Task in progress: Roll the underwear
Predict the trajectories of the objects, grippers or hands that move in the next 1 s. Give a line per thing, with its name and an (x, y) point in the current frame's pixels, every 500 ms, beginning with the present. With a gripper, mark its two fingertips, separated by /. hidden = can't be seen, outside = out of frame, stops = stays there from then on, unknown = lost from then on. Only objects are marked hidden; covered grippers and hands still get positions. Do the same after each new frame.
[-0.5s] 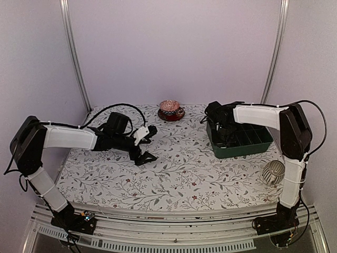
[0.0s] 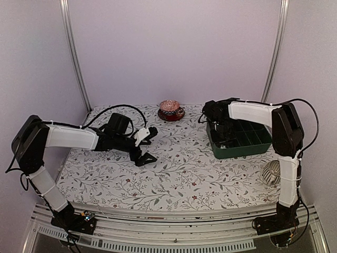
robot's left gripper: (150, 143)/(156, 160) (150, 144)/(156, 160) (135, 126)/(145, 140)
robot's right gripper: (219, 146)/(225, 145) (214, 136)/(229, 133) (219, 126)/(241, 124)

